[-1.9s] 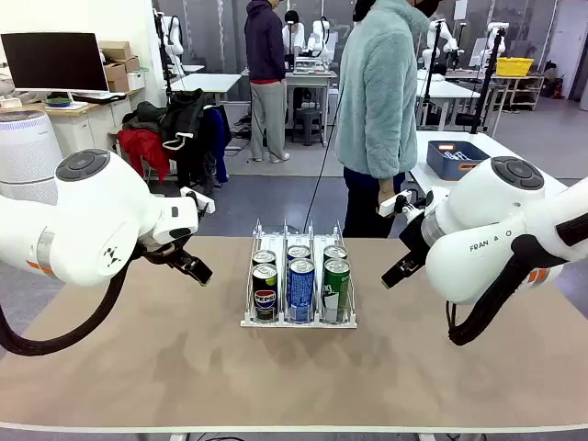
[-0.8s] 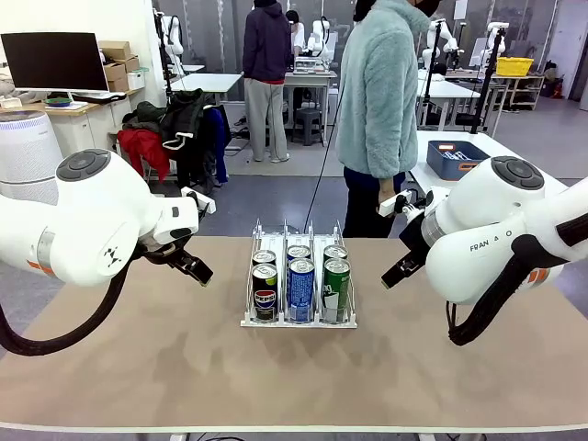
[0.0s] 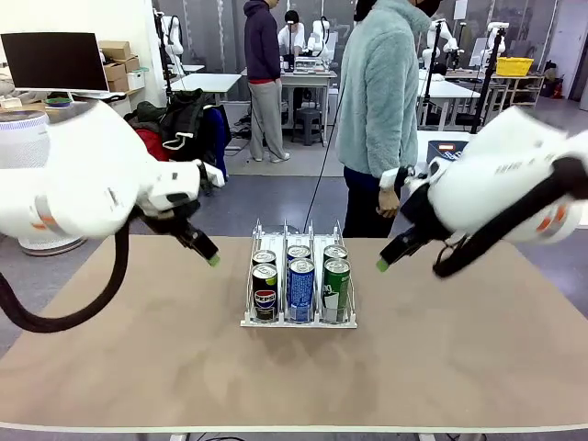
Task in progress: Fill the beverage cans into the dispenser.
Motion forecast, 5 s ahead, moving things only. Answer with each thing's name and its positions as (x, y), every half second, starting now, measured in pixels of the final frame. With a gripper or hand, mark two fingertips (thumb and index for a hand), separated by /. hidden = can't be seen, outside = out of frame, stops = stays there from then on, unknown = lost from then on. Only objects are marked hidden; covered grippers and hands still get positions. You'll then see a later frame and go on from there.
robot's left gripper: (214, 263)/(189, 243) (182, 198)/(171, 181) (156, 152)/(145, 139) (159, 155)/(148, 141) (132, 129)/(135, 118) (115, 85)/(121, 75) (120, 83)/(123, 71) (119, 84)/(123, 72) (122, 81)/(123, 70) (137, 57)/(129, 48) (140, 54)/(131, 45)
robot's right gripper: (405, 255)/(379, 269) (432, 206)/(414, 213) (470, 141)/(463, 143) (475, 140)/(467, 143) (485, 106)/(480, 114) (511, 52)/(504, 63) (513, 48)/(506, 59) stops

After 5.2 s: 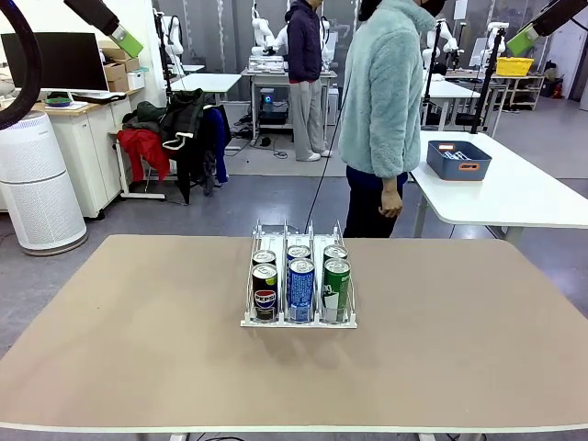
blue-gray plastic basket: (458, 161) (458, 161) (458, 161) (452, 144) (445, 131) (432, 133) (403, 146) (358, 161) (318, 171) (299, 178) (292, 177)
green Chilsung cider can: hidden hidden hidden hidden hidden hidden (397, 144) (353, 158) (315, 166) (300, 173) (293, 173)
blue beverage can: (456, 159) (456, 159) hidden hidden hidden hidden (423, 140) hidden hidden hidden hidden
hand on the left: (401, 208)/(395, 215) (402, 205)/(397, 213) (457, 170)/(459, 176) (463, 142)/(464, 149) (449, 129)/(447, 137) (417, 127)/(414, 137) (370, 133)/(368, 145) (314, 145)/(310, 158) (267, 156)/(261, 165) (249, 164)/(241, 171) (241, 163)/(234, 170)
hand on the right: outside outside outside (429, 121)/(435, 122) (435, 115)/(441, 117) (441, 119)/(446, 120) (430, 132)/(436, 133) (396, 148)/(404, 149) (365, 156)/(374, 160) (351, 163)/(359, 170) (345, 163)/(353, 170)

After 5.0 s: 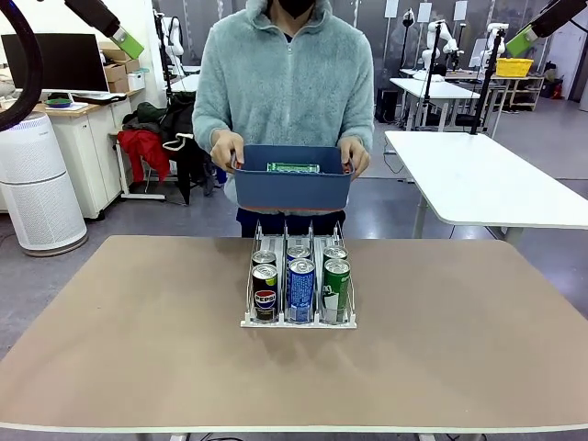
blue-gray plastic basket: (292, 177) (290, 176) (288, 175) (289, 175) (290, 174) (290, 173) (293, 172) (292, 168) (288, 163) (278, 167) (284, 172)
green Chilsung cider can: (293, 173) (290, 171) (288, 170) (289, 170) (291, 169) (291, 167) (294, 163) (319, 124) (376, 42) (430, 111) (434, 114)
hand on the left: (241, 163)/(234, 170) (238, 163)/(231, 170) (236, 161)/(228, 168) (237, 161)/(229, 169) (238, 160)/(230, 167) (239, 157)/(230, 165) (241, 156)/(233, 164) (239, 152)/(232, 161) (234, 150)/(228, 158) (227, 152)/(218, 161) (233, 158)/(223, 164)
hand on the right: (345, 163)/(353, 170) (341, 159)/(350, 167) (338, 157)/(348, 166) (340, 156)/(349, 165) (342, 156)/(351, 164) (325, 153)/(329, 162) (296, 146)/(299, 158) (311, 115)/(320, 127) (355, 50)/(362, 51) (412, 103)/(418, 128) (415, 105)/(420, 131)

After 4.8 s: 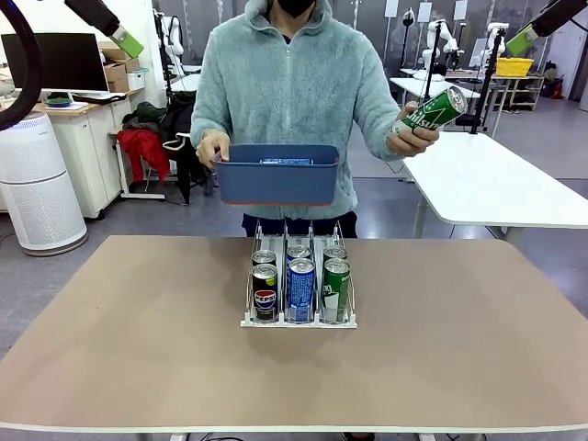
blue-gray plastic basket: (277, 175) (294, 169) (305, 173) stops
blue beverage can: (286, 167) (303, 162) (311, 165) stops
hand on the left: (226, 160)/(216, 166) (243, 154)/(232, 161) (253, 154)/(243, 163) (254, 154)/(245, 163) (254, 154)/(244, 164) stops
robot's right gripper: (514, 46)/(504, 56) (514, 46)/(504, 56) (514, 46)/(504, 56) (504, 58)/(494, 69) (482, 79)/(473, 88) (465, 99)/(457, 106) (457, 109)/(449, 115) (450, 112)/(441, 119) (446, 117)/(438, 122) (447, 114)/(440, 118) (446, 113)/(439, 117)

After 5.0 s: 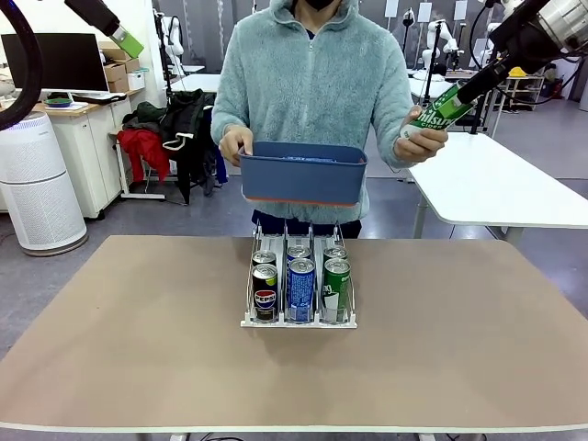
blue-gray plastic basket: (302, 174) (302, 174) (300, 174) (299, 172) (303, 168) (307, 165) (312, 163) stops
green Chilsung cider can: (437, 111) (437, 112) (437, 115) (435, 119) (435, 120) (433, 141) (428, 190) (424, 224) (419, 255) (406, 270) (385, 282)
hand on the left: (249, 154)/(240, 163) (249, 155)/(239, 163) (247, 155)/(237, 163) (246, 154)/(237, 162) (251, 152)/(242, 160) (256, 150)/(247, 158) (261, 149)/(253, 157) (261, 150)/(254, 158) stops
hand on the right: (417, 108)/(423, 132) (417, 110)/(423, 132) (423, 104)/(443, 140) (419, 103)/(450, 156) (386, 126)/(397, 168) (364, 140)/(367, 173) (359, 138)/(370, 169) stops
robot's right gripper: (446, 113)/(439, 117) (446, 113)/(439, 117) (446, 114)/(439, 119) (446, 115)/(439, 119) (446, 115)/(439, 119) (444, 119)/(432, 122) (442, 192)/(424, 192) (432, 240)/(418, 244) (432, 241)/(417, 243) (408, 272)/(393, 281) (380, 281)/(366, 295)

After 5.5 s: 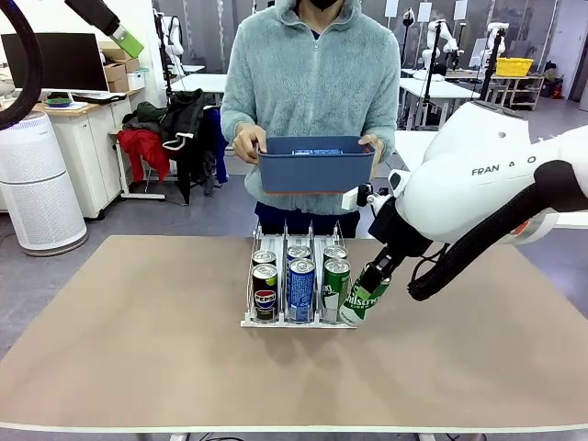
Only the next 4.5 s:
green Chilsung cider can: (365, 294) (350, 294) (347, 289) (345, 283) (342, 283) (338, 290) stops
green Chilsung cider can: (335, 290) (335, 289) (334, 282) (333, 275) (331, 271) (331, 275) stops
green Chilsung cider can: (334, 275) (334, 274) (333, 268) (332, 261) stops
robot's right gripper: (375, 284)/(361, 298) (360, 283)/(345, 298) (354, 272)/(340, 286) (358, 259)/(344, 273) (349, 272)/(336, 285) (348, 275)/(333, 290) (350, 257)/(331, 276) (353, 250)/(333, 269) stops

